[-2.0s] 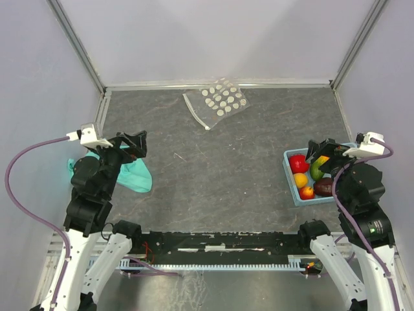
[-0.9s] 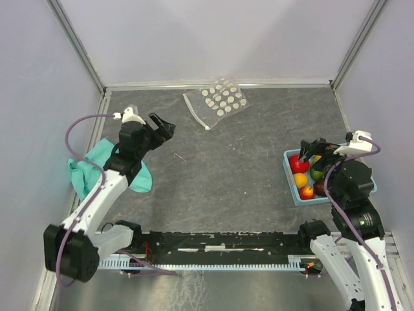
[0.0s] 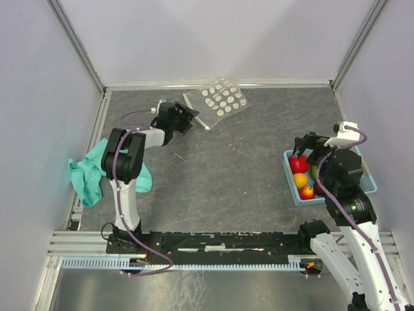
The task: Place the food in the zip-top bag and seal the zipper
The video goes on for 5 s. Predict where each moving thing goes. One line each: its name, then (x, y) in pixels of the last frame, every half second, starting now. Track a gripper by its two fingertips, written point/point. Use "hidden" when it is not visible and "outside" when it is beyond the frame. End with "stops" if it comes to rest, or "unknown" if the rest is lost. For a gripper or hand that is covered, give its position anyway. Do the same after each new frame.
clear zip-top bag with white dots: (217, 103) (217, 103) (215, 105) (208, 109) (196, 118) (197, 137) hidden hidden hidden hidden (219, 156)
robot's left gripper: (192, 124)/(198, 113) (200, 118)/(202, 113) (199, 120)/(199, 120) (193, 111)/(193, 111) (185, 121)/(185, 121) (185, 142)/(185, 142) (201, 147)/(201, 147) (208, 150)/(208, 150) (209, 151)/(209, 151) (212, 154)/(212, 154) (212, 156)/(222, 161)
robot's right gripper: (297, 137)/(322, 141) (295, 138)/(320, 141) (281, 138)/(304, 137) (266, 144)/(286, 139) (246, 149)/(264, 143) (232, 142)/(249, 144) (227, 130)/(243, 137) (227, 122)/(240, 130) (229, 128)/(238, 134) (228, 131)/(235, 137) (231, 138)/(231, 138)

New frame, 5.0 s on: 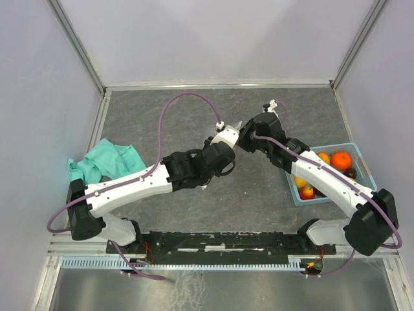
robot's left gripper: (212, 156)/(220, 160) (215, 153)/(230, 160) (216, 150)/(232, 156) (208, 147)/(225, 151) (211, 151)/(227, 156) (209, 157)/(215, 159) (209, 154)/(209, 154) (208, 150)/(208, 150) (204, 149)/(204, 149) (208, 151)/(213, 151) (212, 148)/(212, 148)
robot's right gripper: (231, 138)/(231, 138) (233, 141)/(233, 141) (235, 140)/(235, 140) (237, 144)/(237, 144) (238, 146)/(238, 146) (238, 147)/(238, 147) (229, 149)/(236, 152) (220, 151)/(228, 154) (236, 160)/(236, 160) stops

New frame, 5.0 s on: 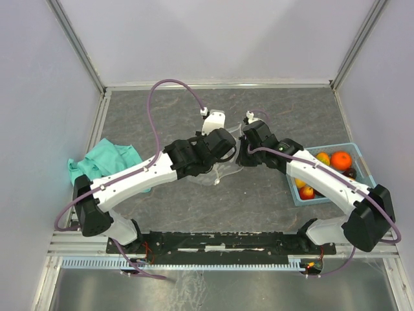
clear zip-top bag with white dots: (214, 158) (211, 154) (207, 148) (207, 148) (206, 149) (204, 149) (203, 149) (203, 150) (205, 149) (208, 150) (209, 153)
red apple: hidden hidden hidden hidden hidden hidden (298, 164) (297, 164) (297, 159) (281, 145) (255, 133)
robot's left gripper: (212, 148)/(213, 148) (201, 141)/(201, 141) (198, 135)/(198, 135) (203, 140)/(203, 140) (206, 139)/(206, 139) (205, 139)/(205, 139) (205, 141)/(205, 141) (205, 142)/(205, 142) (211, 142)/(211, 142) (217, 144)/(217, 144) (219, 145)/(219, 145)
robot's right gripper: (237, 161)/(237, 161) (238, 161)/(238, 161) (224, 153)/(236, 153) (234, 149)/(252, 147) (277, 155)/(300, 158) (294, 161)/(315, 169) (289, 161)/(308, 169) (288, 160)/(305, 168) (291, 156)/(308, 164) (270, 138)/(286, 146) (246, 121)/(257, 128)

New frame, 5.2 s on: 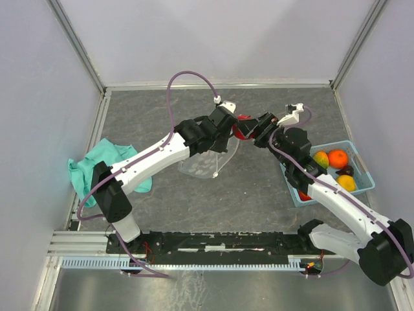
clear zip-top bag with white dots: (210, 154) (210, 152) (207, 151) (207, 151) (211, 152) (210, 155) (212, 158) (213, 162) (213, 158) (213, 155) (215, 154)
red apple: (243, 127) (240, 133) (236, 144) (236, 152) (240, 157) (239, 158) (242, 159) (246, 155) (243, 155) stops
robot's left gripper: (222, 145)/(222, 145) (222, 141)/(222, 141) (223, 141)/(223, 141) (227, 141)/(227, 141) (238, 145)/(238, 145) (237, 151)/(237, 151) (238, 152)/(238, 152) (238, 151)/(238, 151) (238, 149)/(238, 149) (240, 149)/(240, 149) (242, 148)/(242, 148)
robot's right gripper: (236, 121)/(247, 127) (232, 128)/(243, 135) (226, 142)/(241, 145) (221, 156)/(237, 150) (231, 158)/(248, 148) (225, 163)/(241, 154) (232, 159)/(249, 153) (238, 154)/(255, 151) (228, 157)/(243, 152) stops

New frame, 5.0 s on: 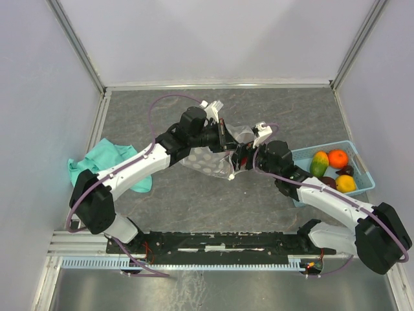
clear zip-top bag with white dots: (215, 154) (216, 157) (216, 159) (211, 152) (207, 144) (200, 140) (198, 141) (198, 142) (199, 143) (205, 145) (208, 145)
red apple: (241, 156) (228, 157) (214, 157) (210, 153) (209, 147) (203, 143) (200, 144) (201, 145) (202, 147) (209, 150) (211, 149)
green and orange mango: (319, 165) (319, 165) (319, 165) hidden (319, 165) (319, 165) (317, 163) (315, 160) (314, 156) (303, 147) (273, 135)
small red-yellow peach: hidden hidden (306, 193) (306, 193) (306, 193) (306, 193) (303, 190) (300, 187) stops
robot's left gripper: (243, 148)/(243, 148) (240, 148)/(240, 148) (233, 148)/(233, 148) (223, 142)/(223, 142) (209, 135)/(209, 135) (197, 131)/(197, 131) (194, 130)/(194, 130) (194, 130)/(194, 130) (196, 132)/(196, 132) (203, 133)/(203, 133) (208, 133)/(208, 133)
robot's right gripper: (226, 156)/(241, 150) (229, 155)/(246, 148) (233, 147)/(251, 139) (253, 146)/(276, 140) (284, 155)/(308, 156) (306, 157)/(326, 165) (308, 158)/(325, 167) (307, 160)/(319, 167) (310, 151)/(323, 159) (293, 142)/(306, 149) (266, 126)/(278, 132)

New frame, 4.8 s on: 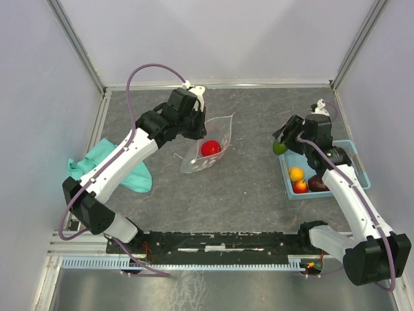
green and orange mango: (284, 140) (253, 125) (226, 118) (220, 129) (220, 136) (218, 142) (200, 157) (200, 163) (200, 164) stops
robot's right gripper: (275, 134)/(287, 141) (245, 116)/(257, 121) (216, 114)/(229, 116) (212, 127)/(225, 129) (211, 132)/(224, 134) (209, 135)/(224, 137) (212, 137)/(229, 139) (225, 127)/(245, 126) (268, 143)/(290, 146) (299, 163)/(321, 174) (316, 170)/(330, 187)

